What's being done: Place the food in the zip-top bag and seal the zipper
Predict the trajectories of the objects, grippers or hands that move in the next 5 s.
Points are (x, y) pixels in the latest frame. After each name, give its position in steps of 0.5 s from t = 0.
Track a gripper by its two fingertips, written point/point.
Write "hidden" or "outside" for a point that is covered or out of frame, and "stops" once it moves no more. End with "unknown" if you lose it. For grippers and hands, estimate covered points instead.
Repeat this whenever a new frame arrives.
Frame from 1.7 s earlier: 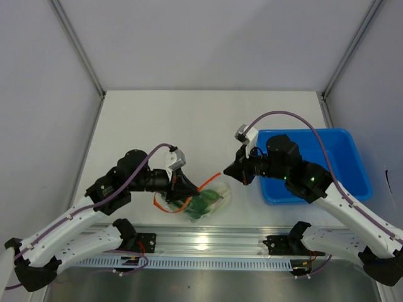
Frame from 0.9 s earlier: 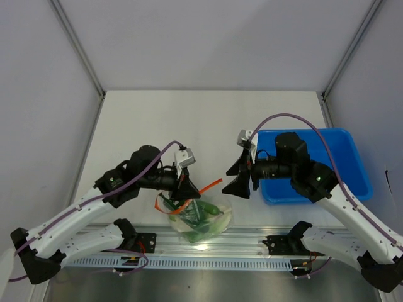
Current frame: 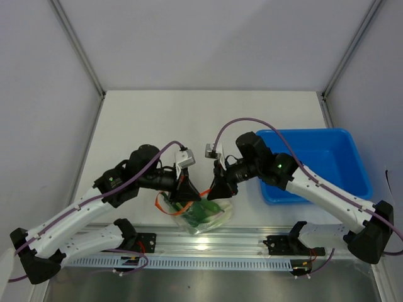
clear zip-top bag with orange zipper and vegetables: (198, 211) (203, 211) (206, 211) (209, 211) (211, 210) (210, 209) (211, 209) (213, 208) (215, 207) (217, 203) (219, 203)
robot's left gripper: (201, 197)/(201, 198) (182, 174)/(194, 187) (177, 181)/(177, 181) (186, 185)/(186, 185) (202, 194)/(202, 194) (178, 184)/(184, 187) (160, 191)/(171, 190) (167, 194)/(175, 193) (177, 192)/(177, 192) (144, 153)/(144, 153) (172, 185)/(183, 187)
robot's right gripper: (208, 198)/(208, 195) (209, 196)/(209, 196) (210, 195)/(210, 195) (209, 195)/(209, 195) (210, 197)/(210, 197) (209, 194)/(209, 194) (211, 194)/(211, 194) (212, 194)/(212, 194) (213, 193)/(213, 193) (218, 185)/(218, 185) (215, 193)/(215, 193)

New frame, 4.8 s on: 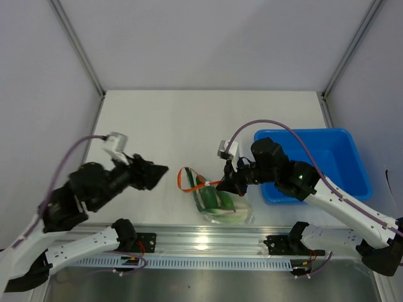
clear zip-top bag with orange zipper and vegetables: (218, 201) (220, 206) (222, 211) (222, 210) (221, 209) (221, 207) (223, 209) (223, 209) (220, 207) (200, 193) (202, 190)
robot's left gripper: (155, 163)/(169, 167) (179, 180)/(186, 182) (185, 185)/(187, 186) (181, 188)/(185, 190) (177, 190)/(188, 194) (180, 192)/(186, 194) (183, 188)/(190, 190) (189, 188)/(193, 189) (185, 192)/(186, 192) (174, 186)/(174, 186) (180, 188)/(180, 188)
robot's right gripper: (216, 188)/(216, 188) (216, 193)/(216, 193) (216, 194)/(216, 194) (216, 194)/(216, 194) (215, 194)/(215, 194) (215, 194)/(215, 194) (216, 195)/(216, 195) (216, 196)/(216, 196) (216, 194)/(216, 194) (220, 181)/(220, 181) (223, 174)/(223, 174)

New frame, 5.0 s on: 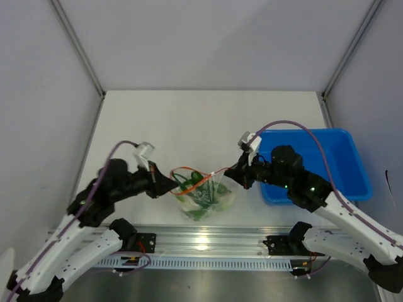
clear zip-top bag with orange zipper and vegetables: (203, 193) (190, 164) (200, 174) (202, 179) (208, 198) (204, 200) (200, 201) (205, 200) (208, 202) (211, 203) (211, 204)
robot's left gripper: (178, 184)/(178, 184) (170, 158)/(170, 158) (176, 185)/(176, 185) (177, 179)/(177, 179) (179, 190)/(179, 190) (180, 185)/(180, 185) (180, 185)/(180, 185) (177, 185)/(177, 185) (157, 177)/(171, 187) (188, 167)/(192, 189) (209, 173)/(210, 191)
robot's right gripper: (223, 172)/(223, 172) (226, 158)/(226, 158) (230, 168)/(230, 168) (232, 163)/(232, 163) (218, 193)/(220, 187) (218, 201)/(220, 191) (213, 210)/(214, 204) (218, 195)/(218, 195) (219, 191)/(219, 191) (214, 196)/(214, 196) (212, 198)/(212, 198)

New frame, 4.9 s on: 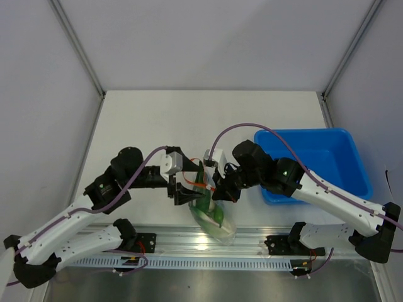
clear zip-top bag with orange zipper and vegetables: (211, 204) (212, 206) (213, 208) (213, 205) (211, 203) (198, 204) (196, 204) (198, 208) (202, 210) (201, 209) (199, 207)
robot's left gripper: (204, 171)/(206, 194) (213, 180)/(213, 191) (214, 184)/(213, 194) (215, 187)/(215, 190) (212, 184)/(212, 184) (199, 184)/(199, 184) (196, 191)/(196, 191) (201, 194)/(201, 194) (201, 194)/(201, 194) (198, 188)/(198, 188) (190, 181)/(198, 197)
robot's right gripper: (213, 198)/(213, 198) (212, 197)/(212, 197) (213, 198)/(213, 198) (213, 197)/(213, 197) (218, 186)/(218, 186) (221, 175)/(221, 175) (221, 179)/(221, 179) (209, 200)/(211, 187) (205, 196)/(205, 196) (205, 190)/(205, 190) (209, 191)/(209, 191)

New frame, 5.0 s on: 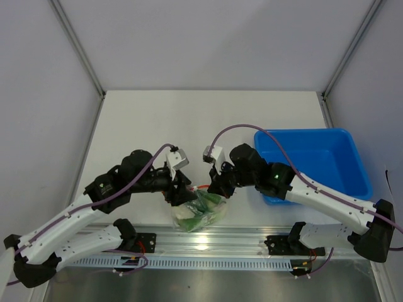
clear zip-top bag with orange zipper and vegetables: (199, 207) (204, 206) (210, 205) (210, 206) (211, 206) (214, 206) (215, 206) (215, 206) (214, 206) (211, 203) (203, 200)
robot's left gripper: (192, 183)/(197, 196) (162, 166)/(181, 175) (171, 173)/(184, 175) (183, 165)/(193, 167) (188, 171)/(193, 172) (196, 173)/(196, 173) (183, 168)/(183, 168) (178, 171)/(187, 174) (191, 175)/(196, 177) (199, 177)/(199, 177) (185, 174)/(185, 174)
robot's right gripper: (208, 191)/(208, 191) (212, 195)/(212, 195) (212, 199)/(212, 199) (212, 200)/(212, 200) (212, 199)/(212, 199) (213, 200)/(213, 200) (214, 197)/(214, 197) (213, 198)/(213, 198) (213, 199)/(213, 199) (213, 200)/(213, 200) (211, 201)/(214, 191)

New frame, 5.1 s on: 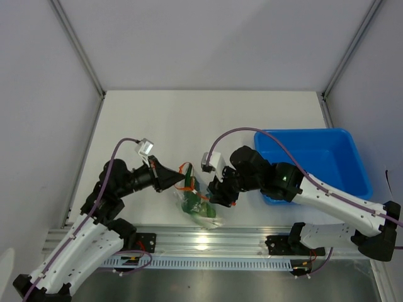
robot's left gripper: (185, 175)/(185, 175) (182, 176)/(182, 176) (181, 174)/(181, 174) (181, 174)/(181, 174) (181, 174)/(181, 174) (181, 174)/(181, 174) (175, 174)/(175, 174) stops
robot's right gripper: (210, 201)/(213, 190) (194, 195)/(197, 184) (189, 192)/(192, 185) (186, 191)/(189, 186) (187, 194)/(190, 188) (189, 190)/(189, 189) (200, 191)/(201, 190) (225, 194)/(225, 193) (222, 191)/(229, 182) (184, 176)/(184, 176) (197, 193)/(197, 193)

